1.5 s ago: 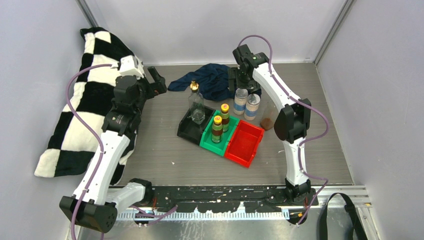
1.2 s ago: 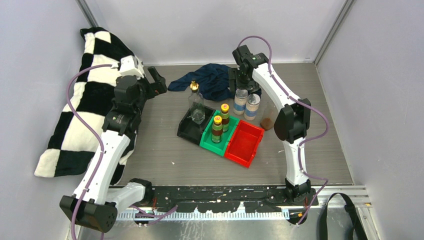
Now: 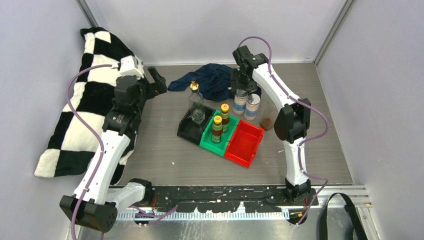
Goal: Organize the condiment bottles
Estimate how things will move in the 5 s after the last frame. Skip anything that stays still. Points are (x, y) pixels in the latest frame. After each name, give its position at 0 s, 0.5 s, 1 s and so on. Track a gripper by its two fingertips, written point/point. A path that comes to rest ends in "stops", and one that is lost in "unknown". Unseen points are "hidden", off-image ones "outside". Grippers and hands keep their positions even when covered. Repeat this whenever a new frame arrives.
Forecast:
white shaker jar with blue label: (240, 101) (237, 100) (234, 100) (231, 99) (231, 99) (231, 99) (231, 99) (231, 99) (231, 99) (231, 97) (232, 93)
robot's right gripper: (235, 94)/(247, 93) (229, 93)/(241, 91) stops

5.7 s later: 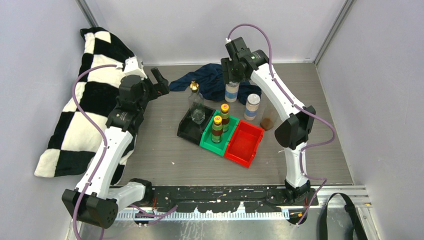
white shaker jar with blue label: (232, 89) (235, 85) (238, 81) (246, 99) (254, 117) (255, 122) (253, 125) (253, 126) (258, 124) (270, 120) (286, 116)
robot's right gripper: (226, 83)/(239, 81) (228, 76)/(241, 74) (234, 74)/(248, 71) (241, 91)/(256, 88) (249, 112)/(264, 108) (252, 121)/(266, 118) (249, 121)/(264, 118) (248, 121)/(263, 118) (249, 123)/(263, 120) (263, 115)/(279, 113) (281, 115)/(298, 116)

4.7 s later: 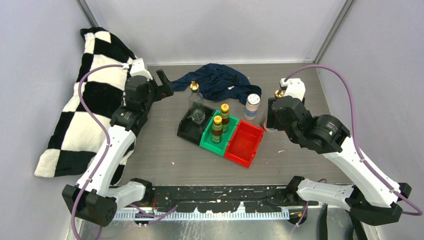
white shaker jar with blue label: (274, 119) (291, 110) (297, 90) (292, 68) (294, 59) (292, 70) (291, 81) (289, 91) stops
robot's right gripper: (270, 115)/(286, 114) (285, 111)/(303, 112) (303, 76)/(323, 81) (289, 46)/(308, 49) (302, 35)/(318, 41) (293, 64)/(306, 70) (288, 74)/(299, 79) (288, 78)/(300, 82) (289, 79)/(300, 83) stops

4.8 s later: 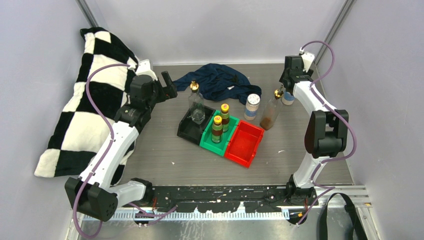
glass pourer bottle with brown sauce: (271, 112) (271, 112) (271, 112) (271, 112) (271, 112) (271, 112) (271, 112) (271, 112) (271, 112) (273, 109) (275, 104)
robot's right gripper: (289, 80)/(301, 85) (290, 76)/(303, 83) (296, 63)/(310, 70) (295, 65)/(311, 71) (277, 99)/(293, 101) (270, 107)/(286, 107) (270, 103)/(285, 105) (268, 98)/(282, 99) (275, 94)/(287, 97) (276, 93)/(284, 95) (278, 88)/(286, 89)

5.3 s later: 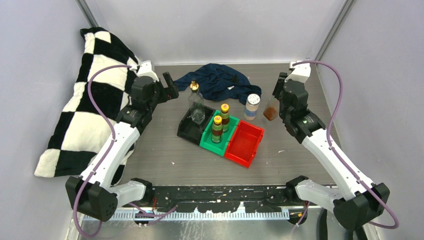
glass pourer bottle with brown sauce: (276, 101) (271, 108) (265, 116) (257, 125) (242, 135) (221, 137) (206, 142) (195, 140) (186, 136) (182, 129) (182, 122)
robot's left gripper: (158, 90)/(177, 86) (158, 91)/(177, 87) (156, 92)/(175, 88) (156, 92)/(175, 88) (156, 92)/(175, 88) (155, 92)/(174, 87) (152, 91)/(170, 86) (147, 91)/(164, 84) (144, 91)/(161, 83) stops
robot's right gripper: (281, 81)/(289, 83) (275, 82)/(284, 81) (266, 94)/(275, 92) (252, 108)/(259, 104) (234, 116)/(240, 111) (208, 123)/(213, 116) (192, 136)/(195, 127) (180, 137)/(183, 128) (170, 131)/(174, 123) (168, 117)/(172, 109) (169, 108)/(174, 102)

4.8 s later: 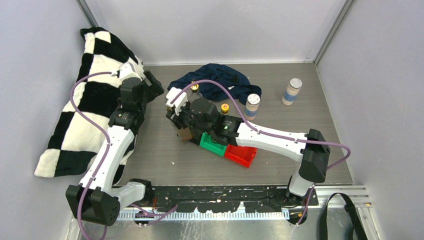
robot's right gripper: (167, 115)/(172, 108) (170, 106)/(176, 100) (170, 107)/(177, 102) (175, 100)/(183, 97) (179, 99)/(187, 97) (180, 101)/(188, 99) (182, 101)/(190, 99) stops

